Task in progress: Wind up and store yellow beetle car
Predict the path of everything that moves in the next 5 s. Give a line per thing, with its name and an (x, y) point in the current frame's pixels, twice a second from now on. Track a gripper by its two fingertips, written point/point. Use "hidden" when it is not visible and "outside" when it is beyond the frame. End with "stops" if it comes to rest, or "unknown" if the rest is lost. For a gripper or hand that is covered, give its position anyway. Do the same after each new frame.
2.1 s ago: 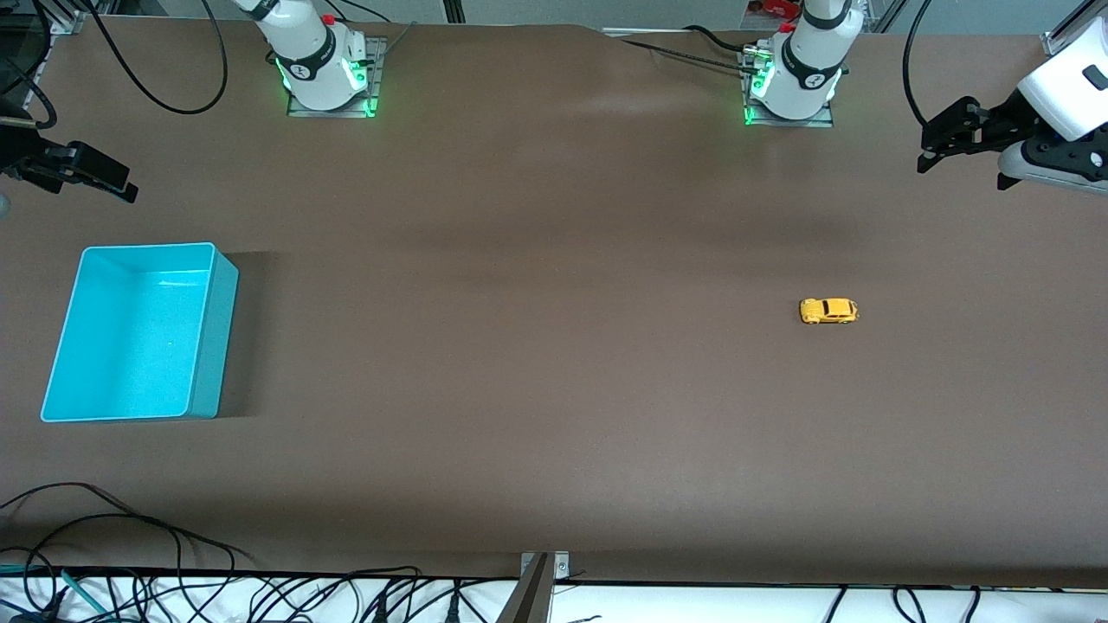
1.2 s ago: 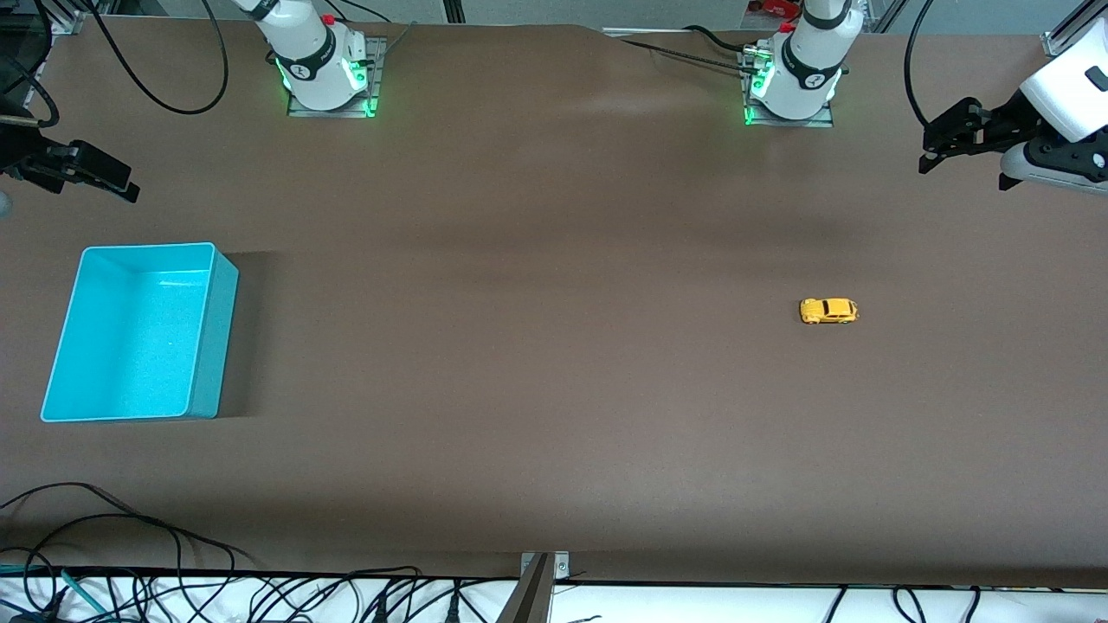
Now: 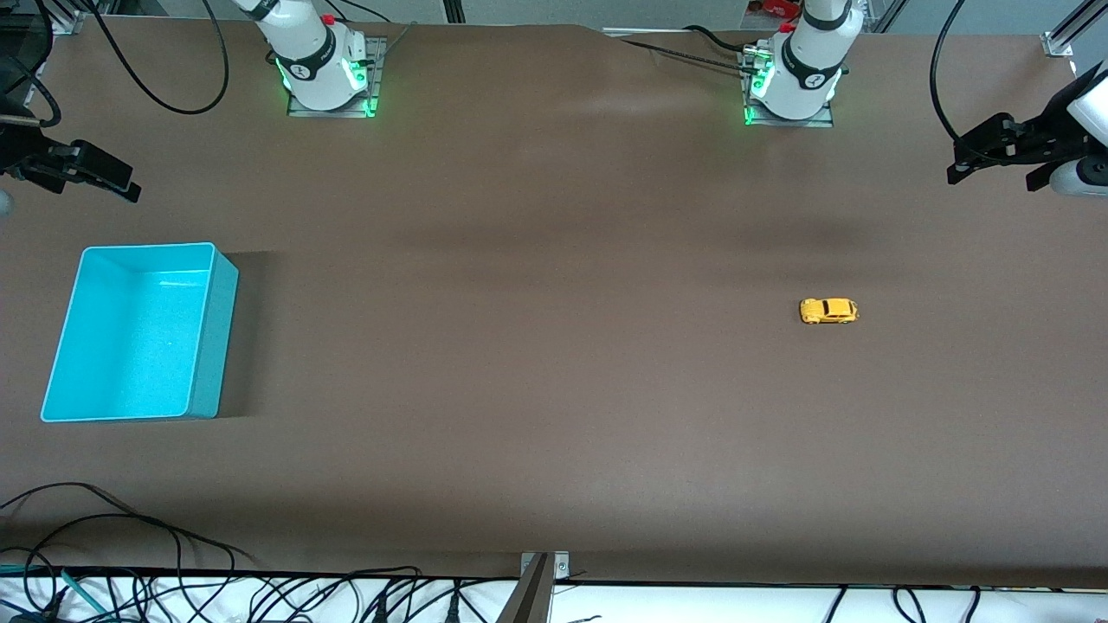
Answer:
robot's left gripper: (953, 175)/(1025, 182) (949, 175)/(1021, 182) (942, 175)/(1013, 182) (924, 182)/(992, 189) (926, 186)/(993, 192) (921, 216)/(986, 222) (898, 267)/(956, 270) (858, 278)/(910, 280) (833, 265)/(878, 285) (838, 268)/(869, 305) (836, 272)/(851, 314)

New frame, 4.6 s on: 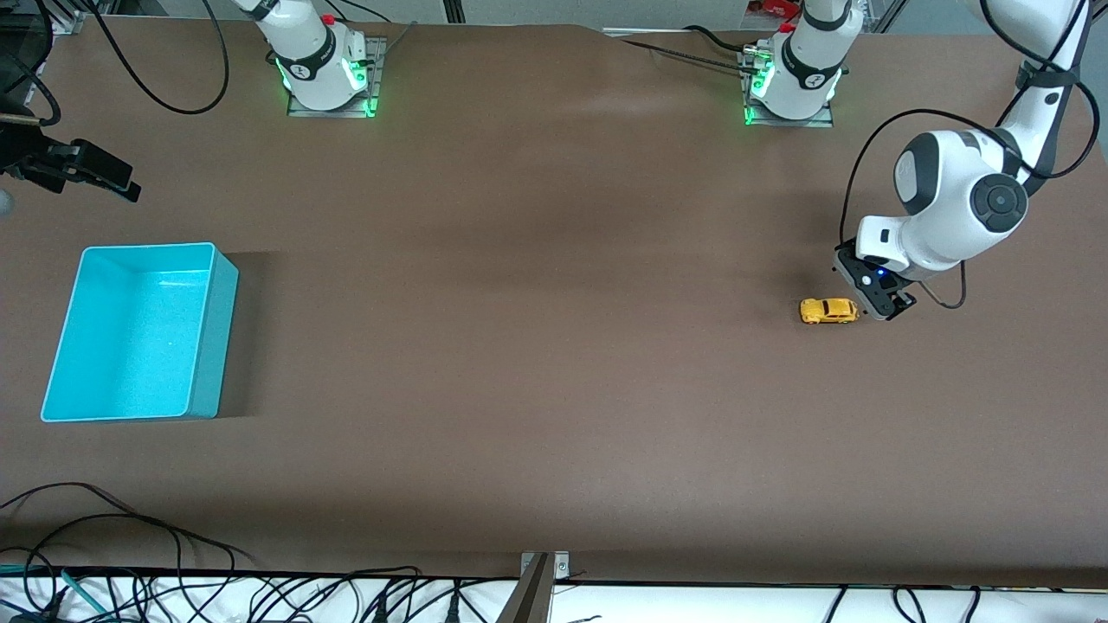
yellow beetle toy car: (829, 311) (829, 311) (828, 311) (828, 309) (828, 309) (828, 310) (831, 311) (834, 310) (845, 310) (871, 310) (894, 311)
robot's left gripper: (839, 269)/(867, 308) (836, 274)/(848, 317) (831, 283)/(837, 320) (831, 290)/(834, 317) (830, 295)/(833, 315) (832, 299)/(834, 319) (834, 299)/(836, 319) (833, 298)/(835, 318) (847, 298)/(849, 318) (874, 299)/(876, 319) (900, 300)/(902, 320)

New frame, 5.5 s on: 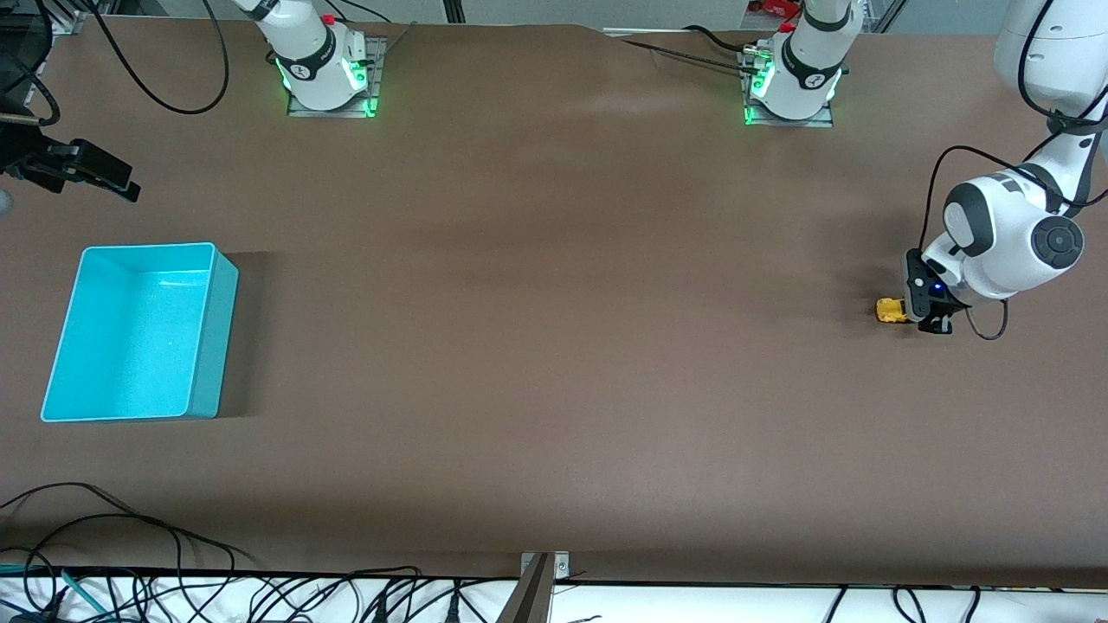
yellow beetle toy car: (904, 311) (813, 305) (722, 299) (619, 292) (440, 279) (322, 271) (293, 269) (267, 267) stops
robot's left gripper: (908, 301)/(911, 321) (910, 302)/(914, 331) (913, 299)/(919, 341) (922, 303)/(929, 345) (949, 300)/(960, 344) (963, 289)/(976, 336) (969, 285)/(983, 332) (970, 268)/(995, 316) (961, 219)/(1006, 266) (944, 163)/(1008, 198) (933, 140)/(1007, 154)
robot's right gripper: (64, 187)/(133, 194) (64, 187)/(133, 194) (64, 187)/(133, 194) (64, 187)/(133, 194) (64, 187)/(133, 194) (71, 187)/(140, 194) (94, 193)/(159, 207) (150, 233)/(197, 266) (212, 245)/(228, 291) (265, 239)/(268, 281) (266, 237)/(269, 277)

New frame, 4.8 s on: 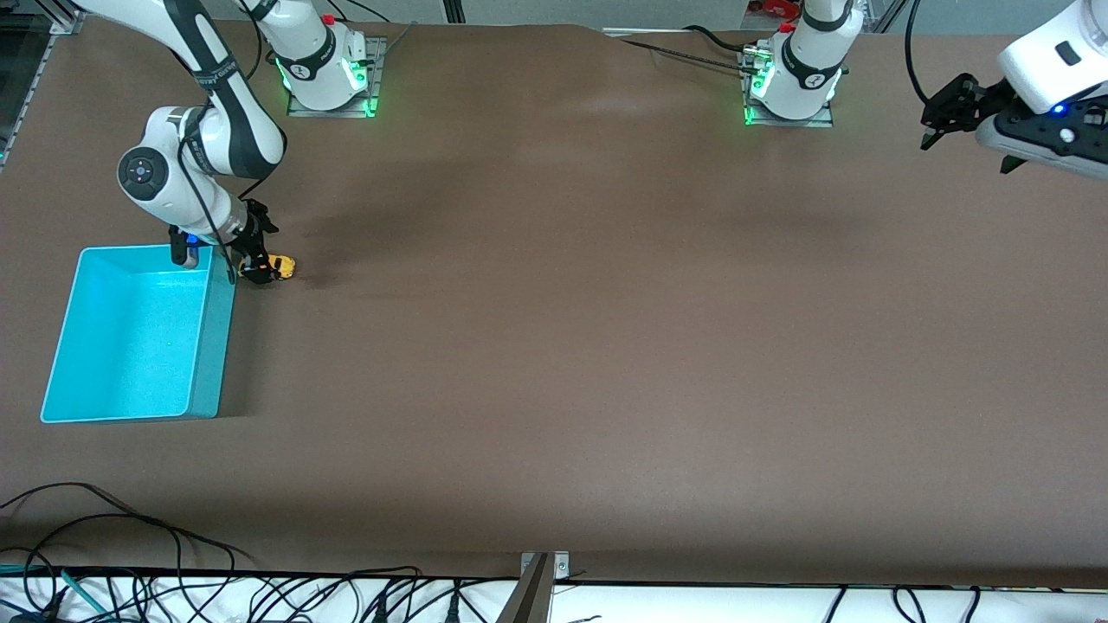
yellow beetle toy car: (267, 267) (267, 267) (265, 265) (242, 264) (200, 266) (158, 268) (148, 289) (156, 304) stops
robot's right gripper: (273, 233)/(276, 274) (266, 239)/(270, 278) (268, 253)/(270, 272) (259, 249)/(262, 269) (220, 249)/(225, 272) (159, 251)/(173, 271) (137, 275)/(154, 291) (154, 291)/(169, 306) (114, 279)/(148, 312) (66, 259)/(109, 296) (35, 237)/(97, 256)

